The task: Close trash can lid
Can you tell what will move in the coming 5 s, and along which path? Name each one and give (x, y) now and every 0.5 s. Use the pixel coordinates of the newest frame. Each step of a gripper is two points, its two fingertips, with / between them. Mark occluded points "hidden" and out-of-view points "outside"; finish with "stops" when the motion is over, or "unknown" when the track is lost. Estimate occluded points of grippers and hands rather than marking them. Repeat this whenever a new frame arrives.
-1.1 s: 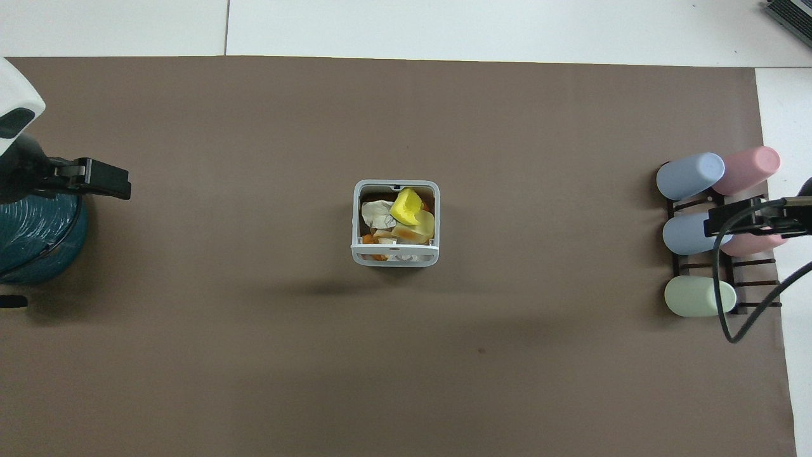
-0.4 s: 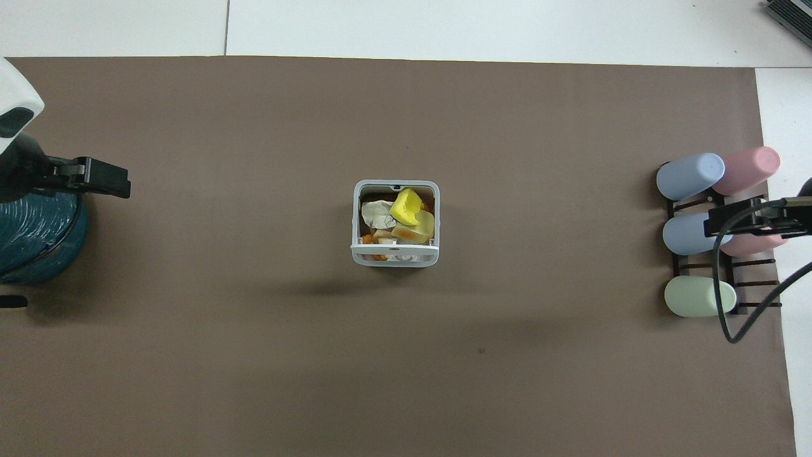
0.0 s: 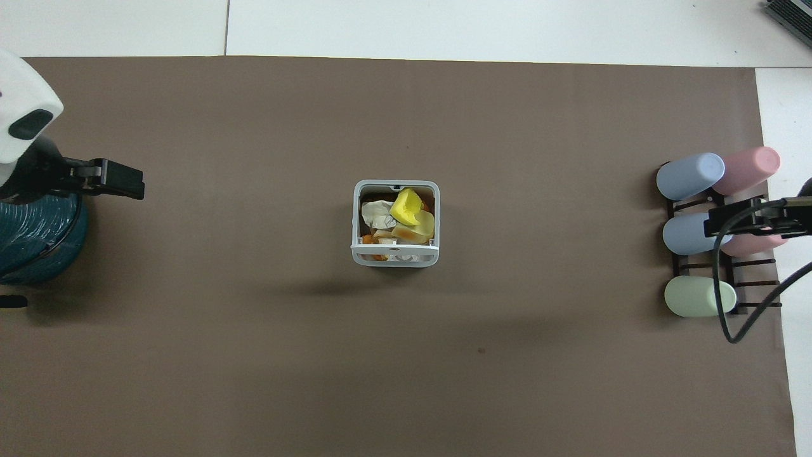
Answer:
white trash can lid: (396, 253) (396, 253) (396, 253) (396, 253) (396, 253) (396, 247) (396, 228) stops
robot's left gripper: (140, 189)/(69, 188) (257, 222)/(190, 226) (307, 255)/(286, 259) (346, 274)/(345, 275) (381, 271)/(381, 271) (387, 236)/(387, 237) (380, 206)/(380, 206) (384, 200)/(383, 201) stops

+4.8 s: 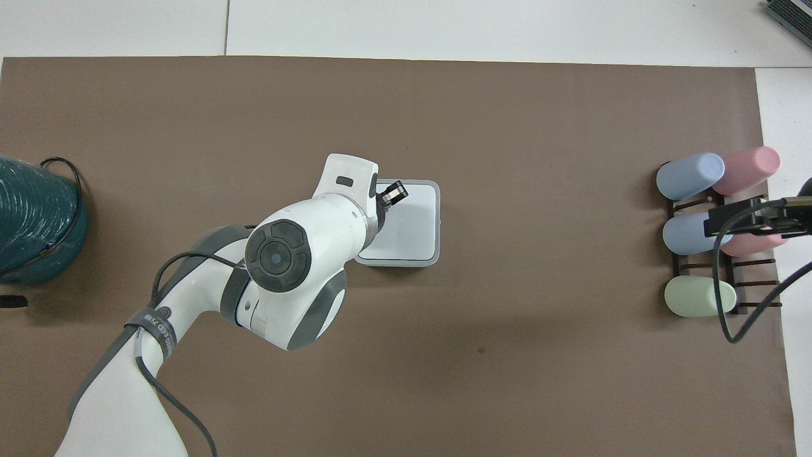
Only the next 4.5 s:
robot's left gripper: (389, 197)/(388, 198) (389, 197)/(388, 197) (375, 181)/(374, 181) (279, 147)/(279, 148) (120, 157)/(119, 157) (94, 178)/(72, 179) (107, 175)/(37, 179) stops

